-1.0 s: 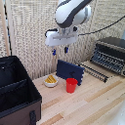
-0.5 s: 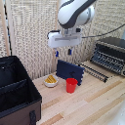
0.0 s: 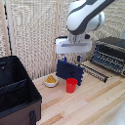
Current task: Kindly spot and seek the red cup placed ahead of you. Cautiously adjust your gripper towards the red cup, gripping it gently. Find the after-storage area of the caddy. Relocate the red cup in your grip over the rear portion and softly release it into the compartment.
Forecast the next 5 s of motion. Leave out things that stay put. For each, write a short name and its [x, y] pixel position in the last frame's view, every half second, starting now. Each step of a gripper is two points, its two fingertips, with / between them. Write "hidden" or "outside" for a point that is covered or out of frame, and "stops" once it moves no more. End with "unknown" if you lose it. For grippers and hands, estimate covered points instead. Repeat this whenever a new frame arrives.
red plastic cup: [71, 85] [71, 85] [71, 85] [71, 85] [71, 85] [72, 86] [73, 86] [72, 81] [69, 74] [66, 65] [59, 54]
gripper: [78, 60]/[66, 61] [83, 67]/[71, 67] [87, 75]/[75, 75] [91, 82]/[78, 82] [89, 87]/[77, 87] [89, 88]/[77, 88] [84, 87]/[79, 87] [79, 86]/[79, 86] [77, 77]/[77, 77] [73, 66]/[72, 66] [66, 54]/[65, 54]

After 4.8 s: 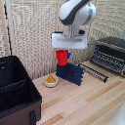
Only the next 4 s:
red plastic cup: [62, 57] [53, 49] [44, 42] [32, 39] [20, 40] [8, 42] [1, 55] [0, 66] [0, 71]
gripper: [69, 58]/[68, 58] [60, 49]/[60, 49] [51, 43]/[50, 43] [39, 39]/[39, 39] [27, 38]/[26, 38] [13, 41]/[13, 41] [3, 51]/[2, 51] outside [1, 69]/[0, 69]

